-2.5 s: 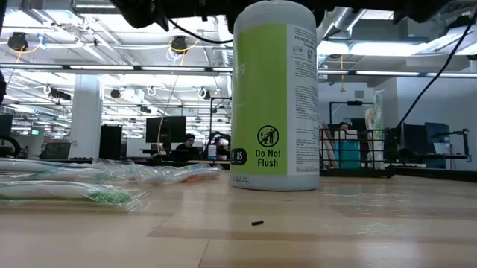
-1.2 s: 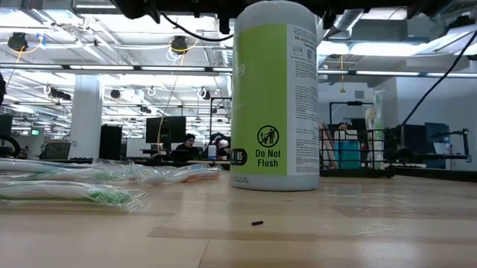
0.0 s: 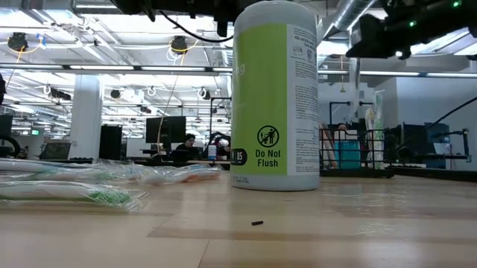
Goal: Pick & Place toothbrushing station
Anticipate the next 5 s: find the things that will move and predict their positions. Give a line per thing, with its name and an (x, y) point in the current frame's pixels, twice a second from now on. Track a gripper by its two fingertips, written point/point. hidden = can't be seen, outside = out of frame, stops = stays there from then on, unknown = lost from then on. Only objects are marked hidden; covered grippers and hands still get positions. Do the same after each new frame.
wrapped grey and white toothbrush: (355, 74) (361, 82) (367, 89) (370, 97) (369, 106) (370, 117) (371, 126) (371, 129) stops
robot's right gripper: (347, 55)/(347, 55) (356, 67)/(356, 67) (361, 75)/(361, 75) (359, 83)/(359, 83) (357, 89)/(357, 89) (364, 106)/(364, 106) (364, 110)/(366, 111) (361, 111)/(365, 112) (357, 104)/(367, 105) (355, 87)/(364, 88) (356, 75)/(364, 77)

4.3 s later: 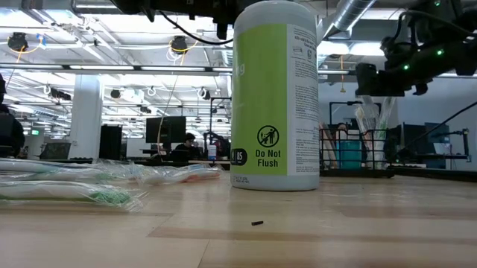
wrapped blue and white toothbrush: (157, 170) (157, 170) (157, 170) (157, 170) (157, 170) (157, 170) (157, 170) (157, 169) (158, 164) (166, 133) (188, 76)
robot's left gripper: (273, 8)/(273, 8) (271, 6)/(271, 6) (233, 18)/(233, 18) (189, 67)/(189, 67) (152, 127)/(153, 127) (136, 149)/(137, 149) (131, 160)/(133, 160) (124, 177)/(126, 177) (126, 176)/(126, 176) (146, 138)/(146, 138) (172, 65)/(172, 64)
robot's right gripper: (356, 94)/(366, 95) (356, 80)/(364, 82) (355, 65)/(361, 68) (353, 43)/(357, 48) (362, 26)/(362, 34) (361, 31)/(360, 38) stops

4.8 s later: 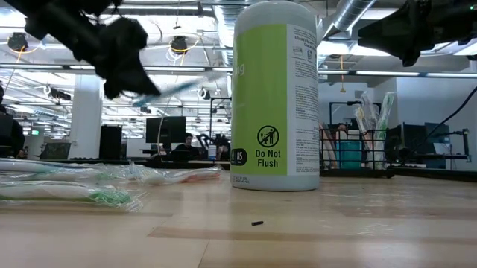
wrapped blue and white toothbrush: (177, 89) (204, 56) (231, 23) hidden hidden hidden hidden hidden (322, 22) (346, 56) (364, 76)
robot's left gripper: (160, 96)/(160, 96) (186, 35)/(186, 34) (225, 17)/(225, 16) (264, 9)/(265, 8) (277, 3)/(277, 3) (277, 2)/(277, 2) (276, 5)/(277, 3) (274, 14)/(275, 11) (270, 30)/(272, 27) stops
robot's right gripper: (360, 34)/(359, 42) (357, 21)/(356, 31) (342, 10)/(340, 21) outside/(315, 2) outside outside outside outside (323, 19)/(323, 19) (342, 56)/(342, 57) (361, 72)/(361, 72)

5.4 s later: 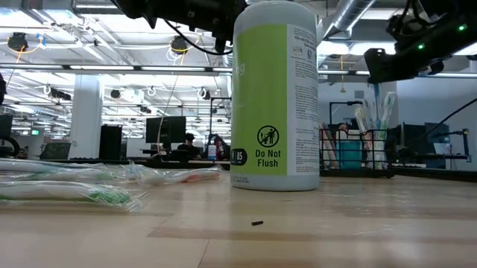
wrapped blue and white toothbrush: (376, 88) (378, 95) (380, 104) (381, 114) (379, 122) (377, 128) (383, 128) (382, 127) (384, 127) stops
robot's left gripper: (270, 32)/(272, 29) (270, 31)/(272, 28) (270, 31)/(272, 28) (270, 31)/(272, 28) (270, 31)/(272, 28) (270, 32)/(272, 29) (270, 32)/(271, 29) (270, 32)/(271, 29) (270, 32)/(272, 29) (270, 33)/(271, 30) (256, 33)/(257, 31)
robot's right gripper: (370, 81)/(371, 81) (372, 89)/(373, 89) (374, 96)/(374, 96) (377, 107)/(378, 107) (376, 119)/(377, 119) (367, 127)/(377, 126) (363, 127)/(381, 126) (358, 119)/(371, 117) (368, 115)/(382, 113) (380, 101)/(394, 99) (375, 80)/(386, 81)

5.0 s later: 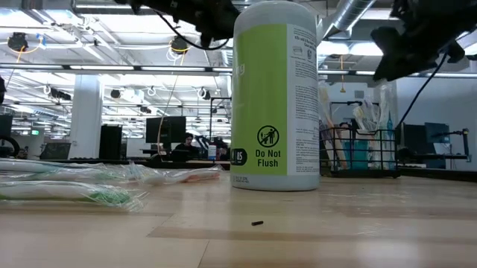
wrapped blue and white toothbrush: (60, 169) (60, 169) (60, 169) (60, 169) (60, 169) (61, 169) (71, 166) (86, 161) (127, 105) (171, 49) (206, 12)
wrapped orange and white toothbrush: (179, 176) (179, 176) (179, 176) (179, 176) (179, 176) (179, 176) (183, 176) (191, 176) stops
robot's left gripper: (253, 33)/(255, 30) (208, 66)/(210, 63) (162, 103)/(163, 101) (111, 134)/(111, 131) (96, 141)/(97, 137) (94, 169)/(96, 164) (95, 175)/(96, 174) (115, 157)/(115, 157) (145, 100)/(145, 100) (192, 30)/(192, 30) outside
robot's right gripper: (374, 78)/(386, 79) (376, 50)/(384, 54) (387, 39)/(392, 45) (387, 39)/(392, 45) (387, 39)/(391, 45) (386, 38)/(391, 44) (386, 38)/(391, 44) (386, 38)/(391, 44) (386, 38)/(390, 44) (363, 27)/(369, 33) (339, 20)/(347, 23)

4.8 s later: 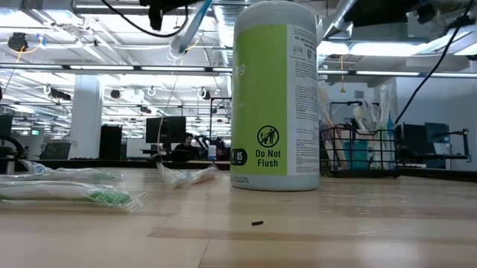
wrapped blue and white toothbrush: (198, 15) (219, 7) (224, 3) (226, 3) (243, 8) (250, 11) hidden hidden hidden hidden (316, 51)
robot's left gripper: outside outside outside outside outside outside outside (232, 8)/(233, 3) (218, 28)/(218, 24) (217, 32)/(217, 29) (217, 31)/(217, 28)
robot's right gripper: (346, 19)/(354, 24) (319, 17)/(327, 21) outside outside outside outside outside outside (282, 12)/(282, 12) (297, 39)/(297, 40) (310, 42)/(311, 43)

